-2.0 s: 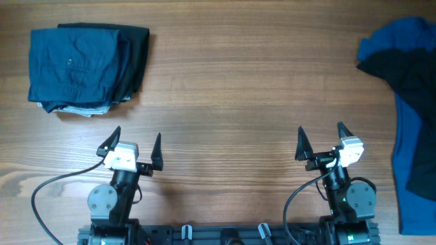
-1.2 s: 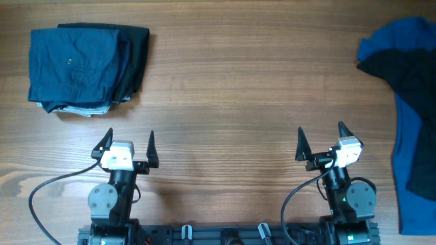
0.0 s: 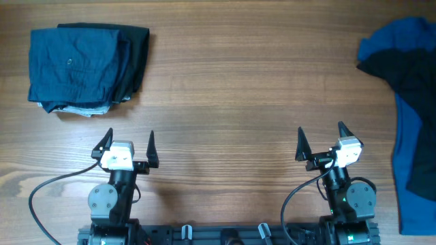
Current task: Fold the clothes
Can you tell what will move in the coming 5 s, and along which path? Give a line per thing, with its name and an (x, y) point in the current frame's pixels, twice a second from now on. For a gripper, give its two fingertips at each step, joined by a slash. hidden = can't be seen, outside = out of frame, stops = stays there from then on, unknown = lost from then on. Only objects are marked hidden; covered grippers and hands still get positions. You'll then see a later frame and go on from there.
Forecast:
robot's right gripper: (303, 129)/(339, 123) (303, 129)/(339, 123) (302, 129)/(339, 123) (302, 129)/(339, 123) (302, 129)/(339, 123) (303, 129)/(340, 123) (306, 127)/(344, 121) (316, 111)/(358, 105) (338, 26)/(381, 28) (365, 28)/(391, 31) (354, 56)/(369, 60)

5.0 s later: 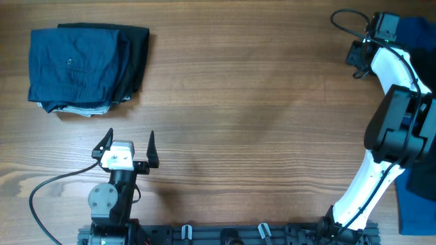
black t-shirt: (421, 103) (421, 103) (421, 103) (421, 103) (405, 103) (364, 103) (323, 102) (277, 105) stops
robot's right gripper: (354, 56)/(369, 60) (360, 53)/(374, 58) (363, 57)/(372, 62) (363, 65)/(366, 66) (374, 54)/(374, 54) (398, 36)/(398, 36) (271, 31)/(271, 31) (166, 121)/(166, 121) (172, 86)/(196, 74) (290, 33)/(308, 34) (307, 44)/(320, 45)

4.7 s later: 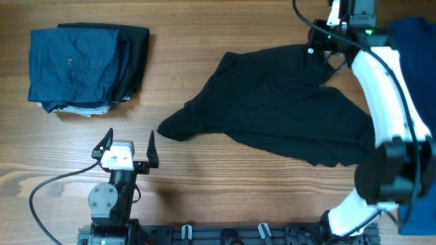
robot's right gripper: (310, 34)/(325, 36) (305, 47)/(318, 48) (308, 47)/(318, 47) (307, 53)/(314, 53) (305, 54)/(316, 54) (307, 55)/(314, 55) (310, 55)/(311, 55) (313, 53)/(313, 53) (338, 49)/(338, 49) (347, 47)/(348, 47) (322, 42)/(349, 47)

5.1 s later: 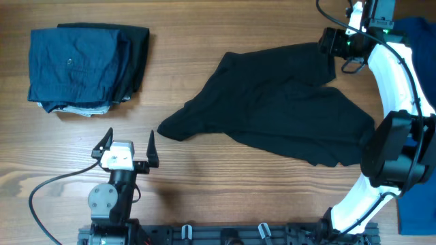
robot's left gripper: (111, 129)/(149, 131) (111, 122)/(151, 127) (114, 83)/(155, 92) (173, 19)/(205, 30) (185, 48)/(211, 56) (190, 69)/(216, 77) (196, 63)/(204, 65) (207, 75)/(214, 78) (211, 83)/(217, 86) (229, 92)/(237, 97) (228, 64)/(251, 79)

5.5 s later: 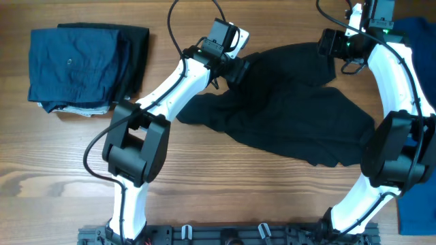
black t-shirt: (287, 107) (287, 107) (286, 106) (269, 103) (248, 98) (231, 93) (231, 93) (231, 93) (231, 93) (235, 91) (241, 87)
robot's left gripper: (224, 56)/(244, 68) (222, 64)/(240, 74) (229, 68)/(232, 70) (196, 60)/(196, 60) (143, 57)/(164, 53) (131, 36)/(168, 28) (122, 85)/(160, 73) (115, 81)/(154, 69) (125, 82)/(161, 71) stops
robot's right gripper: (319, 45)/(349, 52) (319, 45)/(349, 52) (319, 45)/(349, 52) (319, 45)/(349, 52) (319, 45)/(349, 52) (319, 44)/(350, 50) (314, 33)/(342, 42) (318, 80)/(319, 80) (318, 101)/(318, 101) (319, 89)/(320, 89) (329, 63)/(329, 63)

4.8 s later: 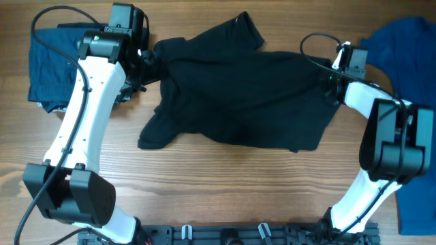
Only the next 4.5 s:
black t-shirt: (238, 90) (243, 87) (245, 86) (245, 86) (245, 86) (244, 85) stops
robot's left gripper: (126, 83)/(162, 73) (126, 84)/(161, 74) (127, 108)/(154, 101) (138, 102)/(153, 98) (137, 102)/(153, 98) (137, 103)/(153, 99) (137, 112)/(154, 108) (149, 137)/(165, 133) (152, 136)/(170, 132) (151, 136)/(171, 132)
robot's right gripper: (327, 71)/(327, 71) (337, 39)/(346, 41) (331, 67)/(352, 72) (303, 125)/(305, 126) (300, 130)/(300, 130) (305, 100)/(305, 100) (309, 82)/(315, 83) (312, 119)/(322, 122) (303, 137)/(319, 144) (308, 129)/(324, 135)

